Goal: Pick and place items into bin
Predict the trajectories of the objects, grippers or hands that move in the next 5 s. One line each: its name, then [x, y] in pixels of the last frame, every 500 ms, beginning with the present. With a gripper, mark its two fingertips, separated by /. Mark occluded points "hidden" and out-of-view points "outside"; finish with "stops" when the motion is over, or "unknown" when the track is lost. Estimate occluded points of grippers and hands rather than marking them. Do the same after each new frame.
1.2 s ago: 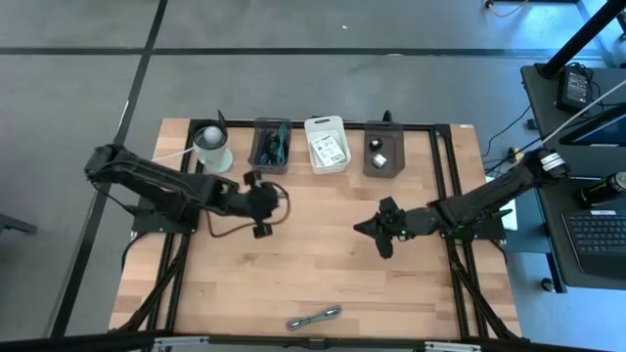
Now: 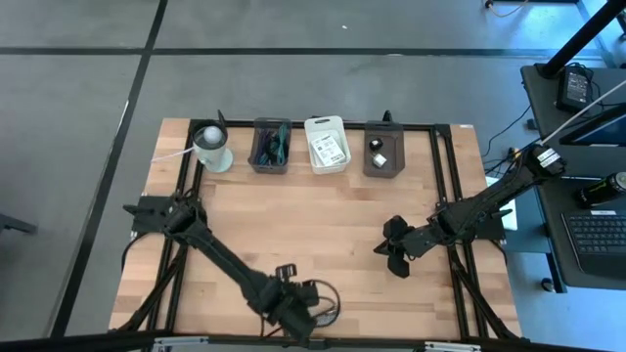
bundled grey cable: [314, 318] [314, 318] [314, 318] [315, 310] [313, 269] [303, 190] [288, 143] [273, 145] [273, 145] [274, 143] hidden
robot's left gripper: [302, 297]/[303, 303] [293, 309]/[295, 318] [300, 313]/[302, 328] [297, 318]/[297, 320] [301, 276]/[301, 278] [291, 184]/[293, 185] [277, 149]/[279, 150] [266, 148]/[268, 149] [265, 145]/[272, 148] [275, 132]/[280, 135] [295, 167]/[295, 167]
robot's right gripper: [375, 252]/[375, 252] [375, 252]/[375, 252] [375, 252]/[375, 252] [375, 252]/[375, 252] [375, 252]/[375, 252] [374, 252]/[374, 252] [369, 235]/[369, 235] [364, 216]/[364, 216] [362, 212]/[362, 212] stops

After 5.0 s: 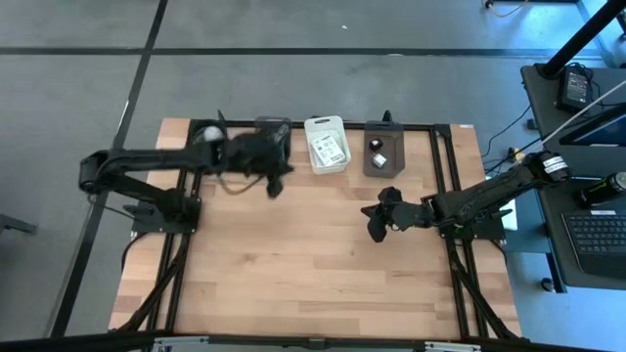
robot's left gripper: [295, 167]/[295, 167] [273, 204]/[273, 205] [258, 206]/[258, 206] [248, 205]/[248, 205] [249, 200]/[249, 200] stops
robot's right gripper: [361, 211]/[361, 211] [359, 203]/[360, 203] [358, 199]/[358, 199] [358, 199]/[358, 199] [358, 199]/[358, 199] [359, 211]/[359, 211] [378, 213]/[378, 213] [394, 210]/[394, 210] [395, 206]/[395, 205] stops

